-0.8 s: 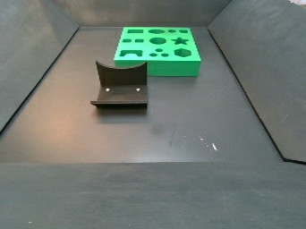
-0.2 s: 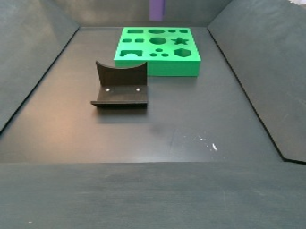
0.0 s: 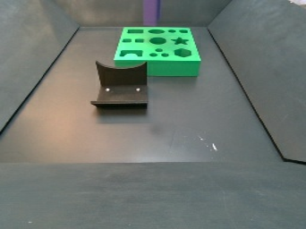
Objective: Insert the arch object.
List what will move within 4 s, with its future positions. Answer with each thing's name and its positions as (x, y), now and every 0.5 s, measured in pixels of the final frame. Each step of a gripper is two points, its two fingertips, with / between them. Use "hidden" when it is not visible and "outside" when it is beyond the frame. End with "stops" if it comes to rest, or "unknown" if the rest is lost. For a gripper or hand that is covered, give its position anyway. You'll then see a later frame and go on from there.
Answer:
purple arch peg: (152, 11) (140, 15) (128, 17) (118, 20) (123, 24) (124, 25) (125, 26) (129, 26) (132, 27)
robot gripper: outside outside outside outside (120, 7)/(121, 4) (121, 8)/(122, 5) (123, 9)/(124, 6) (127, 10)/(128, 8) (131, 12)/(131, 9)

